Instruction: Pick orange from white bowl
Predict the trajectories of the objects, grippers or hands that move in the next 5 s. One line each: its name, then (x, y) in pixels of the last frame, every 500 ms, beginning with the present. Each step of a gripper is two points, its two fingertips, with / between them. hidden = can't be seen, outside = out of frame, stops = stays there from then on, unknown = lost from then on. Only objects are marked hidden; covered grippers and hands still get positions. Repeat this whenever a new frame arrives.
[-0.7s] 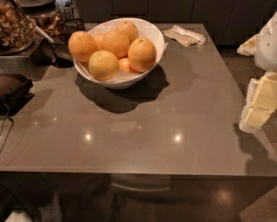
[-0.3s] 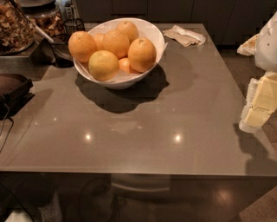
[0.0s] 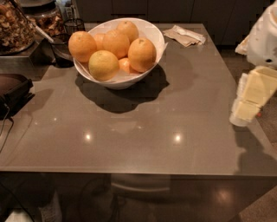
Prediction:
white gripper with yellow taped fingers: (237, 123)/(242, 88) (210, 100)/(216, 71) (195, 88)/(201, 62) (182, 82)/(188, 56) (163, 74)/(169, 49) (156, 66)/(162, 43) (150, 63)/(155, 40) (145, 63)/(150, 40) (142, 63)/(147, 41) (140, 64)/(145, 42) (138, 65)/(143, 43)

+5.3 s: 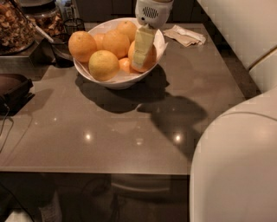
orange: (142, 55) (142, 55) (142, 55) (142, 55) (142, 55) (142, 54) (140, 52) (138, 50) (135, 48) (135, 47) (132, 48)
white gripper with yellow taped fingers: (137, 66)/(142, 45) (137, 66)/(142, 47) (137, 65)/(142, 49) (137, 65)/(142, 49) (138, 65)/(142, 49) (137, 63)/(141, 48) (135, 61)/(140, 47) (132, 59)/(138, 44) (130, 57)/(135, 42) (130, 56)/(134, 40) (127, 57)/(131, 40)

